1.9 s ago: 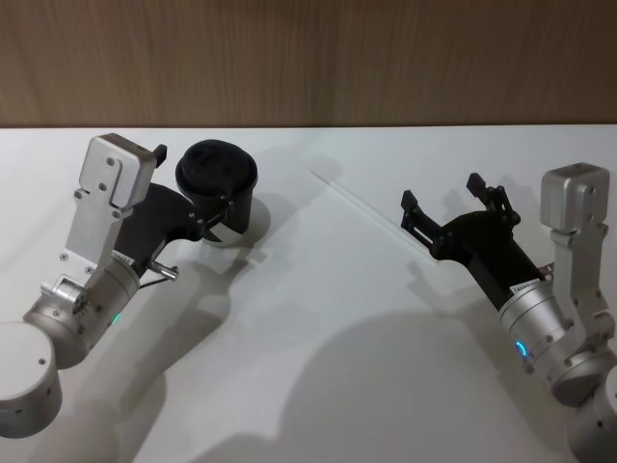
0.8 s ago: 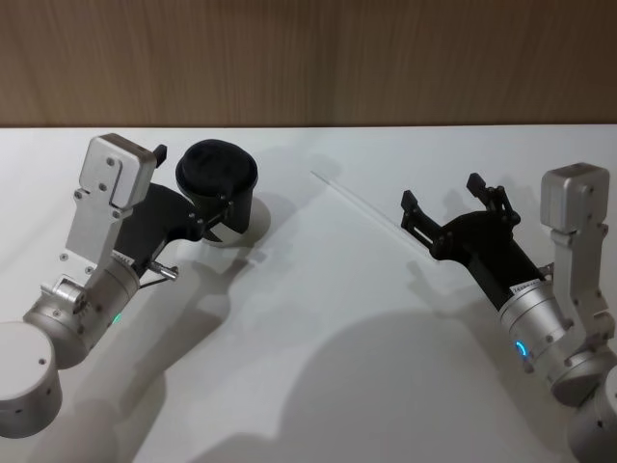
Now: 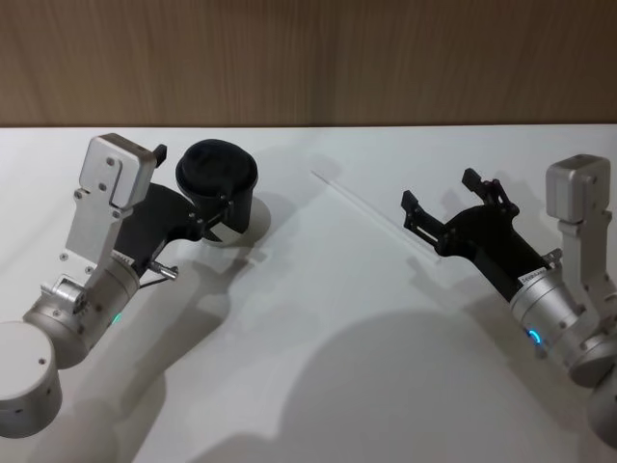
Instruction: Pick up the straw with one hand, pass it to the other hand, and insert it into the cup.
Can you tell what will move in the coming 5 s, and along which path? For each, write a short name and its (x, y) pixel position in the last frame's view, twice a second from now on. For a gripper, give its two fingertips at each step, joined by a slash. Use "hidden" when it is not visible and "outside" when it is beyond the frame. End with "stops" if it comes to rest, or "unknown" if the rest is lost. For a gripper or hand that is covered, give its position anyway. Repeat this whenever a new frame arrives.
robot's right gripper: (408, 196)/(468, 173) (402, 212)/(455, 183) (397, 222)/(446, 189) (395, 226)/(442, 192) (394, 233)/(439, 200) (394, 236)/(438, 205) (393, 240)/(436, 209) (393, 239)/(430, 213) (404, 238)/(420, 226) (411, 245)/(414, 243) (413, 242)/(415, 241)

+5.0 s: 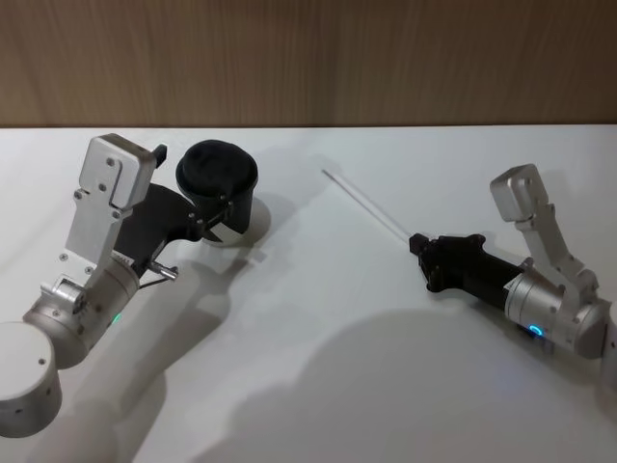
white straw: (376, 210) (388, 129) (408, 56) (395, 50) (377, 59) (372, 61) (367, 63) stops
robot's left gripper: (164, 148)/(228, 181) (164, 148)/(228, 181) (164, 148)/(228, 181) (172, 137)/(236, 171) (203, 92)/(268, 126) (241, 59)/(298, 83) (271, 36)/(316, 44) (304, 24)/(340, 22) (325, 16)/(358, 11) (338, 14)/(371, 7) (347, 12)/(371, 8)
robot's right gripper: (413, 242)/(415, 241) (424, 170)/(426, 169) (435, 92)/(437, 91) (419, 84)/(420, 83) (402, 98)/(404, 97) (397, 103)/(399, 102) stops

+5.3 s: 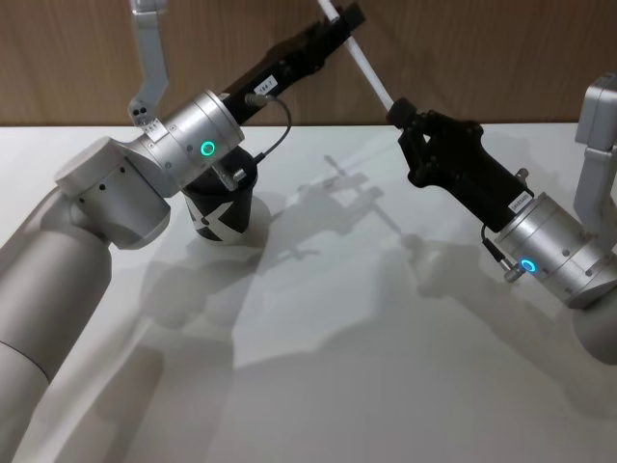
white straw: (363, 64) (354, 69) (336, 72) (312, 73) (281, 71) (250, 68) (228, 69) (219, 74) (217, 79) (216, 85) (217, 104)
robot's left gripper: (343, 13)/(357, 11) (332, 17)/(336, 16) (323, 18)/(324, 17) (304, 11)/(306, 11) (259, 5)/(261, 5) (237, 7)/(239, 8) (232, 14)/(234, 15) (226, 24)/(228, 25) (223, 30)/(225, 32) (224, 40)/(226, 41) (223, 50)/(225, 51)
robot's right gripper: (395, 105)/(397, 104) (395, 105)/(397, 104) (386, 106)/(400, 98) (373, 112)/(409, 90) (367, 118)/(416, 87) stops

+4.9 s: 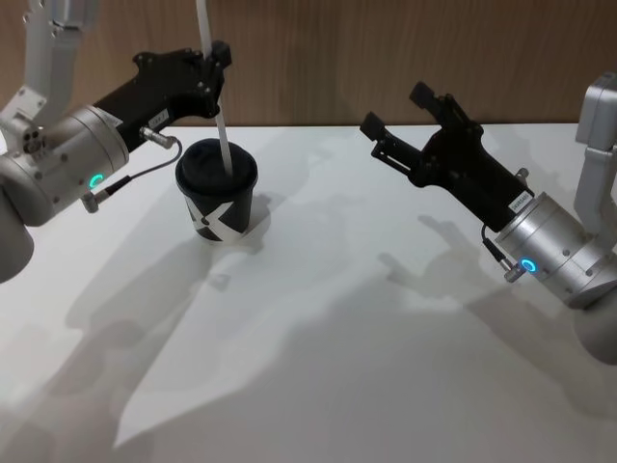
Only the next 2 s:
white straw: (215, 95) (223, 140) (234, 150) stops
robot's left gripper: (222, 47)/(225, 48) (222, 58)/(239, 66) (215, 78)/(259, 106) (197, 109)/(256, 148) (202, 131)/(262, 169)

